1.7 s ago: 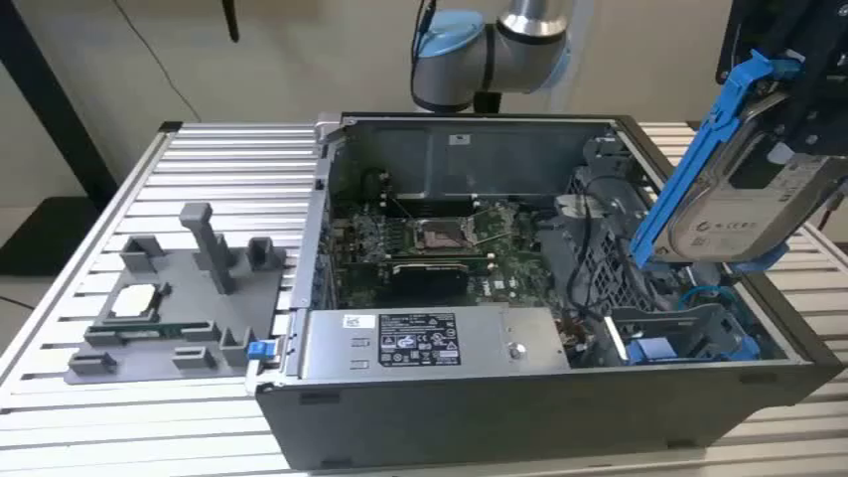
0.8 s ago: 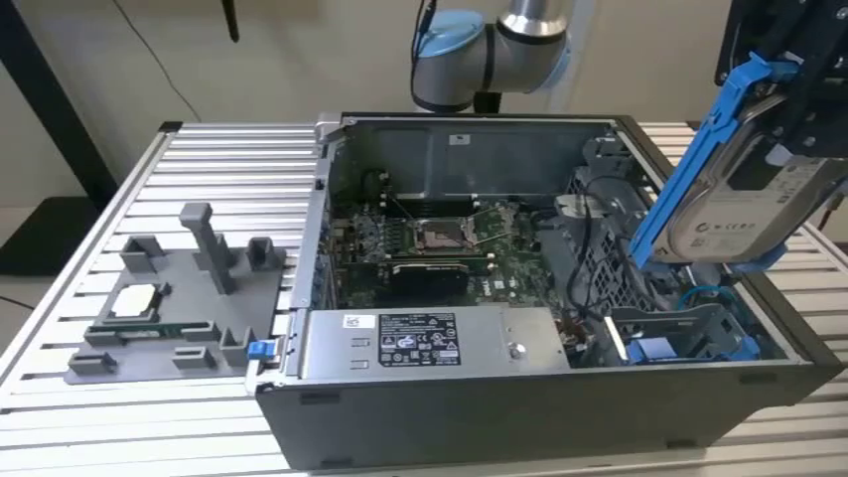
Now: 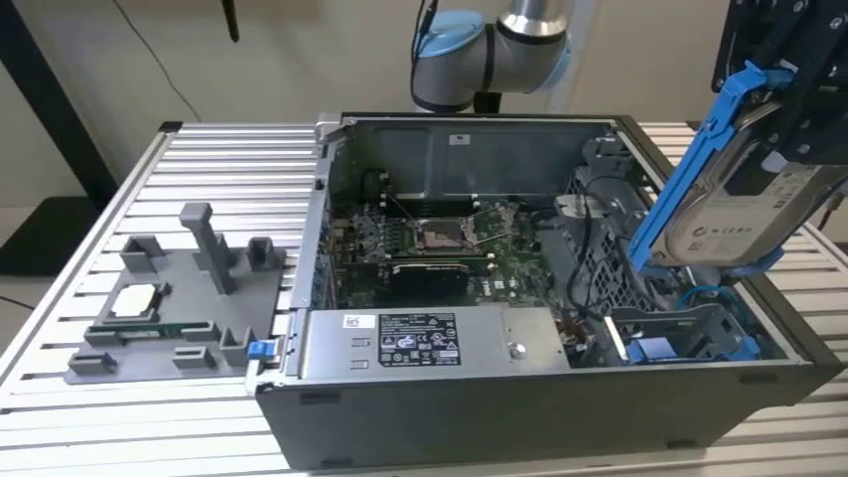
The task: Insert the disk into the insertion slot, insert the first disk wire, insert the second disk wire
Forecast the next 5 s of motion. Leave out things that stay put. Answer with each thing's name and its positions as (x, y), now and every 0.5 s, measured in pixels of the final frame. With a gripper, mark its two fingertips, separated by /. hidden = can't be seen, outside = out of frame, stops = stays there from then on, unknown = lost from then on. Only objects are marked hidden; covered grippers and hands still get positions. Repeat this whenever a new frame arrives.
hard disk in blue caddy: (753, 180) (751, 183) (750, 186) (749, 188) (748, 193) (747, 200) (745, 206) (744, 210) (743, 214) (742, 218) (740, 222)
gripper: (730, 179)/(730, 179) (728, 183)/(728, 183) (727, 185)/(727, 185) (727, 185)/(727, 185) (725, 190)/(725, 190) (725, 197)/(725, 197) (724, 204)/(724, 204) (723, 208)/(723, 208) (722, 211)/(722, 211) (720, 215)/(720, 215) (718, 219)/(718, 219)

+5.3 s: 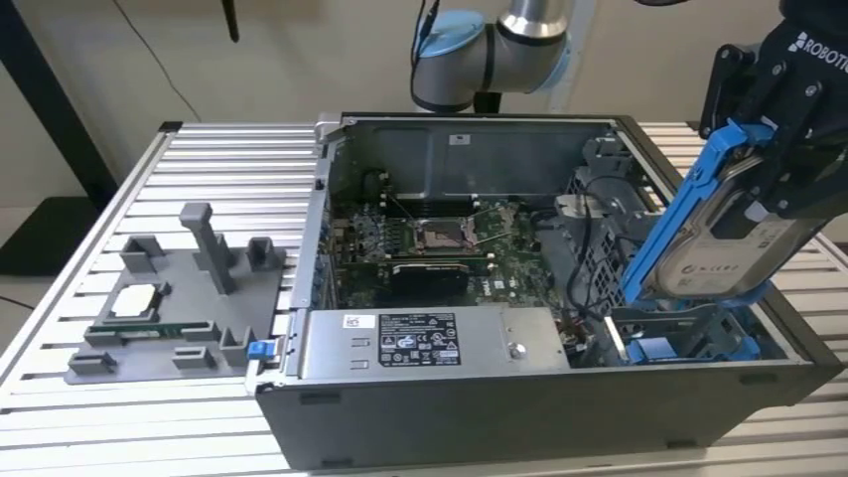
hard disk in blue caddy: (738, 224) (737, 230) (735, 237) (733, 242) (731, 248) (729, 253) (727, 258) (723, 265) (720, 269) stops
gripper: (717, 221)/(717, 221) (715, 227)/(715, 227) (717, 234)/(717, 234) (716, 240)/(716, 240) (713, 246)/(713, 246) (711, 251)/(711, 251) (710, 256)/(710, 256) (707, 262)/(707, 262) (704, 266)/(704, 266) stops

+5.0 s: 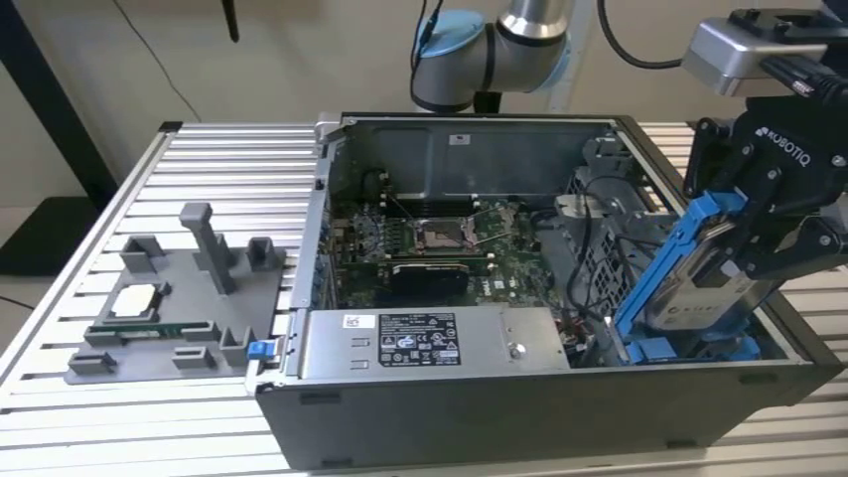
hard disk in blue caddy: (717, 273) (714, 272) (707, 285) (697, 306) (697, 306) (697, 306) (697, 306) (697, 307) (696, 305) stops
gripper: (699, 270)/(699, 270) (696, 269)/(696, 269) (691, 272)/(691, 272) (688, 276)/(688, 276) (689, 274)/(689, 274) (689, 272)/(689, 272) (669, 217)/(725, 300) (664, 214)/(716, 297) (665, 209)/(715, 292) (678, 256)/(678, 256) (679, 258)/(679, 258)

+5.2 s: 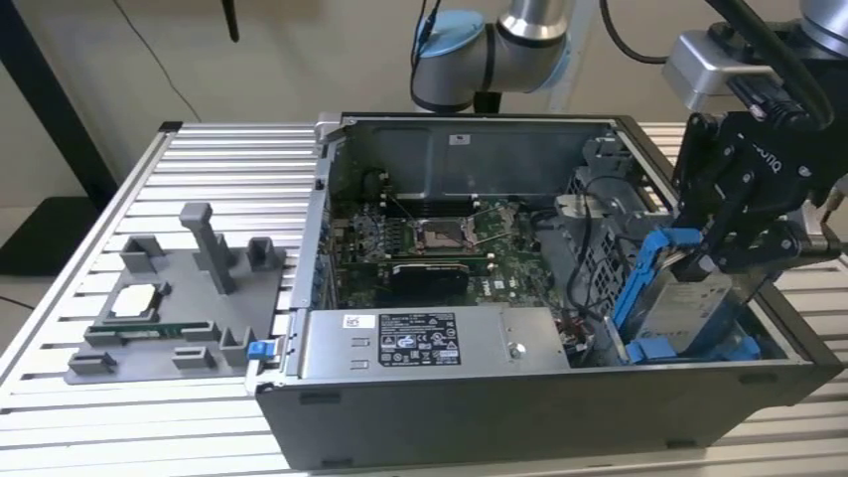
hard disk in blue caddy: (689, 303) (689, 304) (685, 311) (674, 327) (663, 343) (652, 359) stops
gripper: (680, 259)/(680, 259) (681, 261)/(681, 261) (669, 209)/(716, 295) (671, 205)/(717, 291) (677, 201)/(723, 287) (677, 203)/(722, 288) (674, 204)/(718, 288) (674, 206)/(718, 289) (671, 208)/(714, 291) (680, 255)/(680, 255) (677, 253)/(677, 253)

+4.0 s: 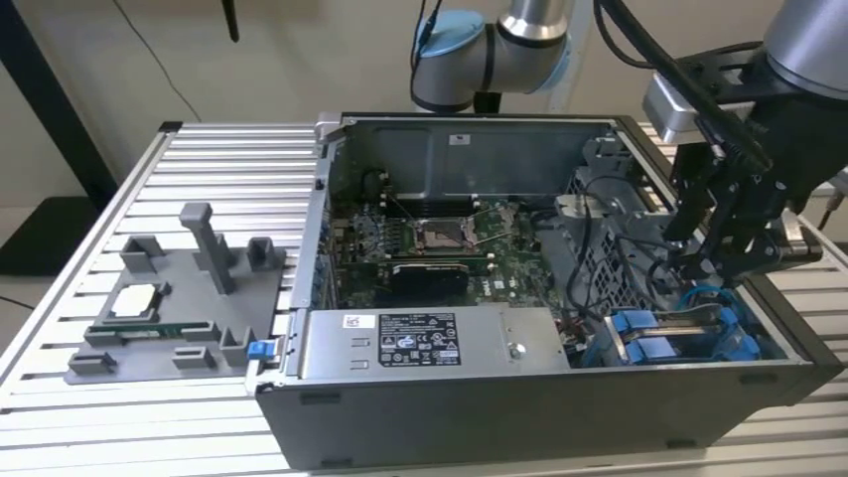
gripper: (671, 208)/(714, 291) (680, 255)/(680, 255) (677, 253)/(677, 253) (677, 253)/(677, 253) (677, 253)/(677, 253) (677, 255)/(677, 255) (680, 263)/(680, 263) (683, 269)/(683, 269) (683, 269)/(683, 269) (685, 274)/(685, 274) (690, 280)/(690, 280)

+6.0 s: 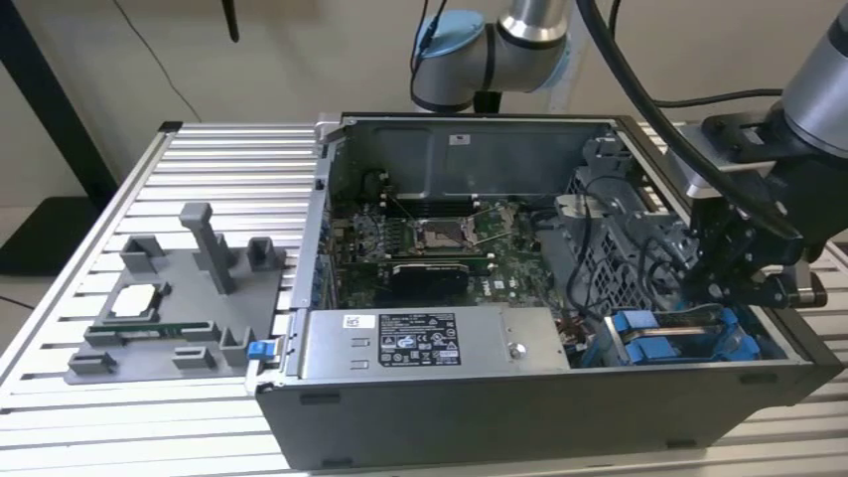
gripper: (699, 290)/(699, 290) (701, 292)/(701, 292) (701, 300)/(701, 300) (700, 302)/(700, 302) (699, 305)/(699, 305) (699, 305)/(699, 305) (699, 306)/(699, 306) (698, 307)/(698, 307) (696, 311)/(696, 311) (685, 259)/(731, 341) (696, 243)/(746, 326)

